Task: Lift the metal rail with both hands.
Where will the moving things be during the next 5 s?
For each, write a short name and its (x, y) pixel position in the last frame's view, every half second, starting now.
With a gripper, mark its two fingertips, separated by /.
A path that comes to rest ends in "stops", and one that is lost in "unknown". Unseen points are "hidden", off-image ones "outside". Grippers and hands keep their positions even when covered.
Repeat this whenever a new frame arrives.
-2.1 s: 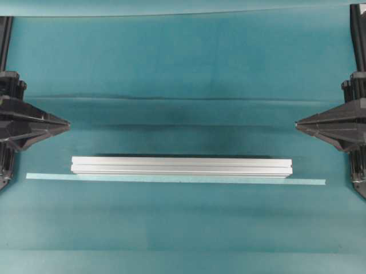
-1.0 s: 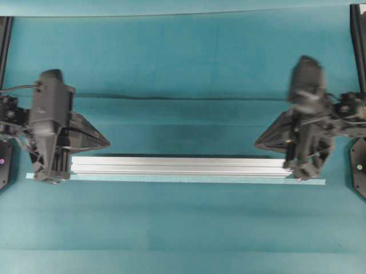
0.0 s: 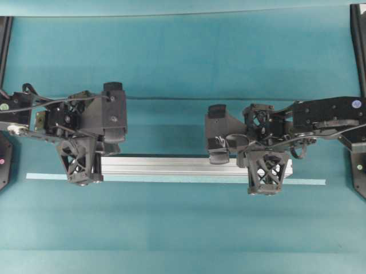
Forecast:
silver metal rail: (182, 167) (182, 167) (182, 167) (182, 167) (182, 167) (182, 167) (182, 167) (181, 165) (180, 160) (181, 151) (183, 142)
robot's left gripper: (126, 153)/(126, 153) (126, 149)/(126, 155) (125, 140)/(124, 177) (133, 148)/(132, 184) (136, 152)/(134, 187) (137, 153)/(135, 187) (137, 164)/(136, 177) (136, 164)/(135, 176) (132, 157)/(131, 170) (133, 147)/(133, 162) (132, 140)/(132, 155)
robot's right gripper: (236, 166)/(236, 164) (235, 176)/(234, 150) (235, 182)/(234, 145) (234, 184)/(234, 149) (232, 186)/(232, 152) (232, 186)/(231, 153) (232, 178)/(232, 164) (231, 177)/(231, 163) (231, 173)/(232, 158) (237, 163)/(238, 147) (239, 158)/(240, 141)

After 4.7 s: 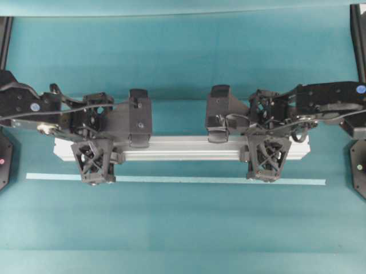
silver metal rail: (182, 148) (184, 139) (185, 130) (187, 120) (186, 109) (184, 103) (184, 106) (184, 121) (183, 133) (181, 143) (184, 152)
robot's left gripper: (133, 145)/(133, 159) (132, 136)/(132, 152) (131, 126)/(131, 142) (132, 111)/(131, 128) (125, 98)/(124, 117) (124, 93)/(123, 112) (125, 92)/(124, 112) (132, 113)/(132, 130) (133, 128)/(133, 144) (137, 137)/(136, 151) (141, 147)/(141, 160)
robot's right gripper: (238, 161)/(239, 145) (240, 156)/(241, 139) (246, 150)/(247, 132) (254, 144)/(255, 124) (260, 136)/(260, 116) (261, 132)/(261, 111) (261, 131)/(261, 110) (250, 144)/(251, 125) (241, 153)/(243, 137) (235, 159)/(237, 144) (234, 166)/(236, 151)

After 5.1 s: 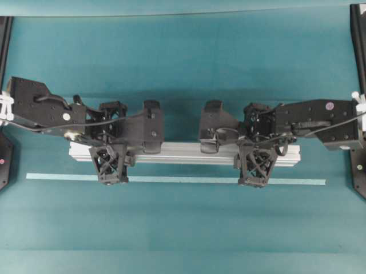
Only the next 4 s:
silver metal rail: (185, 154) (183, 161) (182, 164) stops
robot's left gripper: (142, 149)/(141, 162) (141, 156)/(140, 169) (140, 161)/(140, 174) (139, 162)/(138, 175) (141, 163)/(140, 176) (140, 154)/(137, 185) (144, 148)/(141, 183) (134, 130)/(130, 171) (116, 114)/(111, 161)
robot's right gripper: (234, 167)/(236, 152) (232, 174)/(233, 160) (231, 176)/(233, 161) (230, 177)/(232, 163) (230, 178)/(231, 164) (227, 190)/(230, 157) (223, 185)/(226, 150) (231, 161)/(235, 121) (267, 148)/(267, 104)

